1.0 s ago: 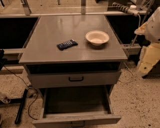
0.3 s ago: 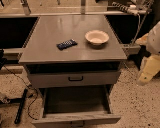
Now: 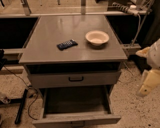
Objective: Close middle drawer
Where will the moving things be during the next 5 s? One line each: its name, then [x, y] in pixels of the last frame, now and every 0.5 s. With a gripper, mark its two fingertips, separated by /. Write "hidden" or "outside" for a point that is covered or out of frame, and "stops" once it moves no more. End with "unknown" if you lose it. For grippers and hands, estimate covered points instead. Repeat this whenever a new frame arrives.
robot gripper: [136, 53]/[138, 95] [132, 69]/[134, 106] [127, 85]/[128, 103] [122, 98]/[123, 103] [118, 102]/[119, 105] [111, 111]/[112, 114] [108, 115]/[108, 118] [108, 114]/[109, 118] [107, 116]/[108, 119] [104, 118]/[104, 121] [102, 120]/[102, 122]

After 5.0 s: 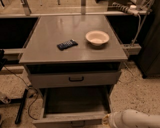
gray drawer with black handle: [77, 106] [77, 105] [77, 105] [77, 105] [77, 100] [76, 93] [76, 90] [76, 88] [76, 87] stops
robot gripper: [102, 120]/[102, 122] [101, 120]/[101, 123] [100, 121]/[100, 123] [100, 121]/[100, 123] [98, 116]/[99, 124] [95, 108]/[96, 125] [95, 105]/[96, 120] [96, 104]/[97, 112] [97, 103]/[98, 104] [98, 105]/[99, 107] [99, 107]/[100, 109]

